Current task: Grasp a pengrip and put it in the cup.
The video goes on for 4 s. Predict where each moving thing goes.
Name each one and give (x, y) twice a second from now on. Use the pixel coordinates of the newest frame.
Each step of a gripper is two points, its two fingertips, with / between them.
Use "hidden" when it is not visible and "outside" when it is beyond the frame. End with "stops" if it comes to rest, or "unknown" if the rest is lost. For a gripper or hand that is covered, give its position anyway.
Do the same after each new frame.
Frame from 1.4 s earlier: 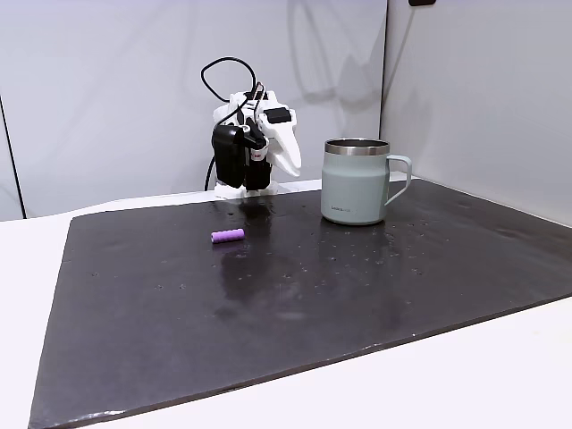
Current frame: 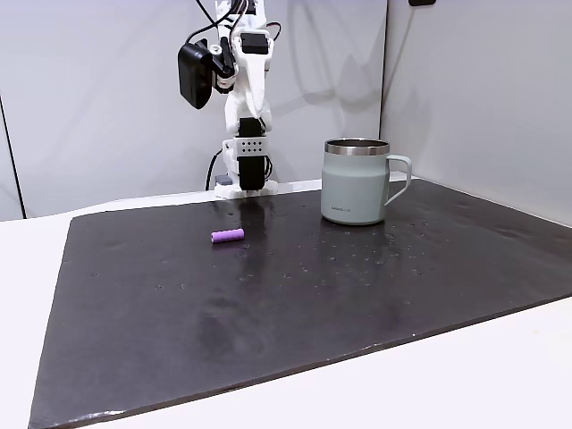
purple pen grip: (228, 236) (228, 236) (228, 236) (228, 236) (226, 234) (219, 189) (233, 121) (294, 89) (341, 91)
white robot gripper: (258, 111)/(257, 117) (245, 152)/(242, 154) (231, 193)/(227, 190) (229, 231)/(222, 221) (231, 239)/(226, 230) (221, 192)/(220, 187) (236, 122)/(235, 121) (299, 90)/(293, 90) (350, 86)/(336, 91)

